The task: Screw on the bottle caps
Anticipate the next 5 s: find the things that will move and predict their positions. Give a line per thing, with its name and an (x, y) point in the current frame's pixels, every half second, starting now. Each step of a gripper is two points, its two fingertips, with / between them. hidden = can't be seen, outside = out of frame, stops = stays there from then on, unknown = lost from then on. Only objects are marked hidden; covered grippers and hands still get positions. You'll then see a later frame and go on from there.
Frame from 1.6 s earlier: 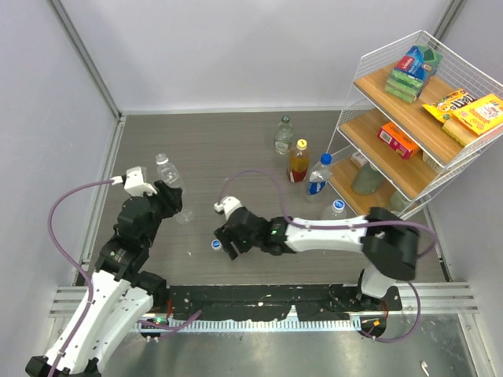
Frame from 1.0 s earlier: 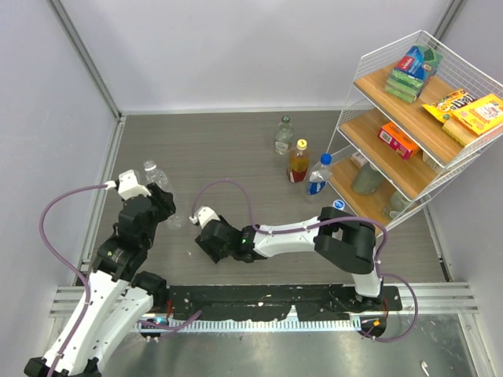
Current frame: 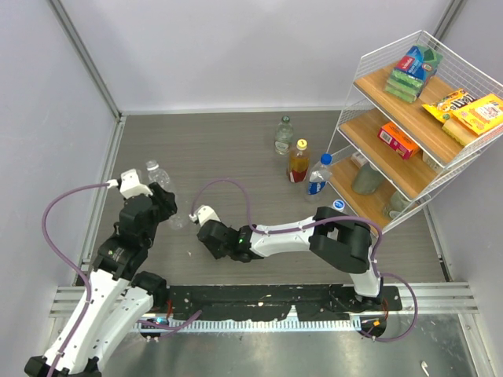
clear unlabeled plastic bottle: (166, 197) (211, 208) (239, 217) (239, 219) (239, 221) (239, 215) (240, 209) (242, 206) (244, 207) (247, 209) (243, 206)
white and blue bottle cap: hidden hidden (265, 193) (257, 200) (255, 203) (255, 195) (255, 187) hidden hidden (264, 188) (257, 184)
robot's left gripper: (159, 199)/(172, 194) (216, 192)/(225, 200) (234, 208)/(236, 222) (235, 211)/(236, 225) (235, 213)/(236, 227) (235, 210)/(236, 223) (236, 198)/(239, 211) (239, 193)/(242, 205) (241, 197)/(243, 209) (241, 200)/(242, 213) (235, 195)/(237, 208)
robot's right gripper: (213, 247)/(219, 240) (260, 201)/(268, 196) (259, 197)/(266, 191) (253, 204)/(259, 196) (252, 207)/(257, 199) (252, 202)/(258, 194) (253, 186)/(261, 182) (251, 191)/(272, 182) (257, 199)/(276, 180) (270, 204)/(283, 178) (266, 217)/(278, 190)

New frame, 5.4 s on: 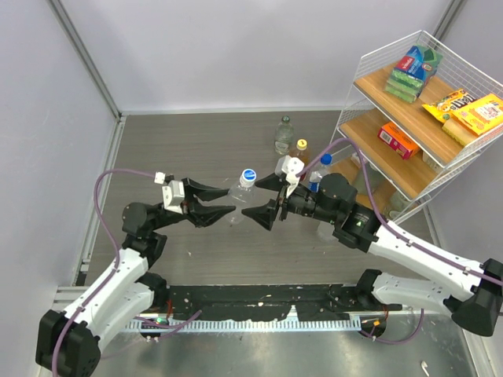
clear unlabeled plastic bottle: (240, 201) (241, 202) (242, 203) (241, 205) (237, 203) (233, 201) (221, 185) (190, 178) (139, 185) (132, 189) (131, 190)
white and blue bottle cap: (248, 176) (248, 177) (247, 178) (245, 180) (244, 177) hidden (203, 240) (190, 219) hidden hidden hidden
robot's left gripper: (231, 192)/(234, 205) (232, 194)/(235, 208) (233, 195)/(235, 207) (235, 188)/(241, 219) (246, 195)/(247, 214) (243, 198)/(245, 209) (225, 182)/(232, 188) (191, 178)/(201, 179) (138, 187)/(148, 181) (131, 192)/(140, 185) (130, 192)/(140, 185)
robot's right gripper: (243, 210)/(254, 184) (232, 207)/(241, 181) (231, 203)/(238, 183) (230, 207)/(236, 186) (228, 205)/(234, 185) (230, 208)/(237, 186) (245, 197)/(261, 180) (247, 213)/(264, 199) (195, 226)/(209, 212) (182, 222)/(194, 211) (184, 222)/(193, 214)

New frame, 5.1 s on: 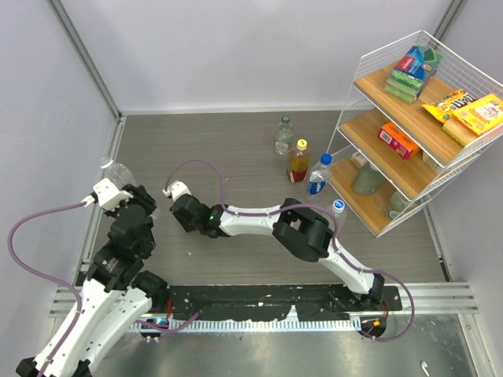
clear unlabeled plastic bottle: (131, 190) (176, 185) (231, 199) (235, 207) (237, 209) (238, 216) (239, 219) (239, 219) (239, 220) (240, 223) (241, 217)
white and blue bottle cap: hidden hidden (270, 182) (263, 192) (263, 193) (255, 200) (255, 203) (255, 200) (255, 198) (254, 202) (253, 196)
robot's left gripper: (130, 192)/(140, 186) (178, 181)/(188, 181) (236, 199)/(240, 209) (241, 206)/(243, 217) (243, 209)/(244, 220) (243, 217)/(244, 227) (246, 219)/(245, 230) (246, 219)/(245, 230) (248, 218)/(247, 228) (249, 228)/(246, 238) (249, 214)/(249, 225)
robot's right gripper: (185, 220)/(192, 214) (235, 207)/(243, 202) (262, 186)/(270, 179) (258, 196)/(265, 188) (258, 197)/(264, 188) (249, 204)/(255, 195) (249, 208)/(254, 199) (249, 204)/(254, 195) (247, 200)/(252, 190) (249, 216)/(250, 204) (244, 199)/(249, 189)

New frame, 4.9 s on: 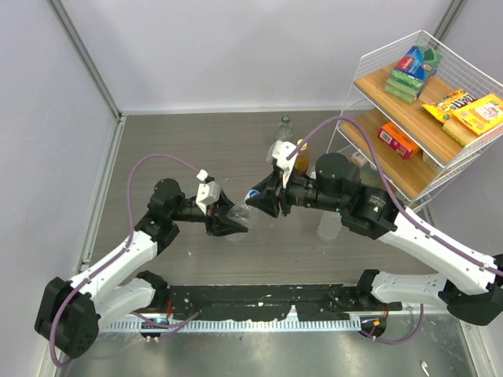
clear unlabeled plastic bottle: (241, 219) (240, 203) (238, 200) (235, 202) (233, 214) (231, 223) (230, 225) (230, 225) (231, 220) (232, 201) (227, 197)
white and blue bottle cap: (253, 196) hidden hidden (244, 177) (246, 198) (244, 209) (244, 212) (243, 213) (245, 207) (246, 184) hidden
robot's left gripper: (249, 218)/(248, 228) (245, 196)/(250, 204) (243, 192)/(249, 199) (237, 196)/(241, 204) (239, 220)/(236, 231) (238, 225)/(235, 236) (238, 225)/(235, 236) (238, 225)/(235, 236) (239, 219)/(238, 230) (235, 200)/(242, 209) (226, 198)/(234, 205)
robot's right gripper: (245, 202)/(249, 192) (248, 169)/(258, 169) (233, 188)/(256, 183) (256, 221)/(268, 193) (259, 233)/(261, 201) (248, 231)/(247, 200) (245, 230)/(244, 203) (241, 225)/(240, 207) (243, 215)/(244, 203) (240, 187)/(248, 181) (236, 179)/(245, 179)

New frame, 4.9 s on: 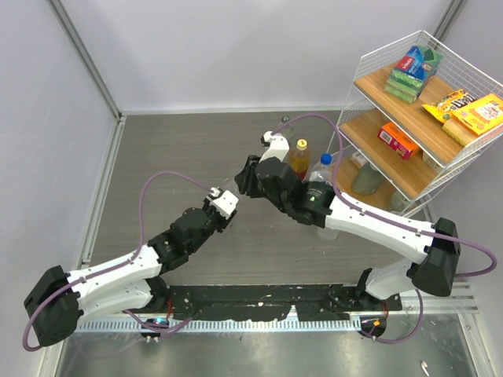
clear unlabeled plastic bottle: (227, 196) (229, 206) (235, 205) (238, 215) (238, 223) (238, 218) (238, 196) (241, 186) (236, 180) (227, 181) (236, 203)
white and blue bottle cap: hidden hidden (252, 189) (253, 201) (254, 209) (254, 204) (254, 181) hidden hidden (232, 157) (246, 183)
robot's left gripper: (226, 198)/(235, 205) (233, 197)/(241, 205) (228, 188)/(235, 197) (243, 219)/(243, 230) (244, 222)/(242, 233) (244, 220)/(243, 231) (245, 193)/(249, 204) (238, 181)/(247, 188) (234, 176)/(244, 182) (219, 173)/(229, 179) (240, 201)/(242, 211)
robot's right gripper: (237, 179)/(246, 179) (229, 190)/(251, 184) (248, 211)/(262, 181) (259, 231)/(263, 199) (251, 222)/(256, 195) (251, 213)/(253, 202) (251, 180)/(259, 173) (254, 165)/(264, 164) (242, 156)/(261, 157) (237, 182)/(256, 167) (258, 219)/(263, 188)

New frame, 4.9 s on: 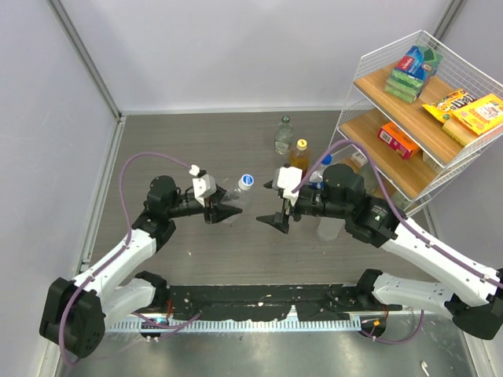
clear unlabeled plastic bottle: (236, 201) (236, 214) (237, 215) (236, 211) (233, 196) (236, 196) (235, 196) (236, 201) (241, 219) stops
white and blue bottle cap: (246, 181) (249, 197) (250, 199) (249, 193) (244, 176) hidden hidden (248, 173) (259, 196) stops
robot's left gripper: (239, 199)/(241, 209) (241, 212)/(241, 223) (242, 214)/(241, 224) (240, 208)/(241, 218) (234, 197)/(241, 206) (230, 200)/(238, 208) (236, 198)/(245, 205) (238, 200)/(243, 209) (246, 219)/(247, 230) stops
robot's right gripper: (258, 216)/(264, 186) (254, 219)/(257, 188) (248, 210)/(249, 192) (247, 200)/(250, 190) (242, 177)/(250, 173) (248, 178)/(256, 179) (248, 187)/(269, 186) (265, 216)/(277, 186) (257, 217)/(264, 187) (250, 205)/(256, 185) (251, 202)/(255, 193)

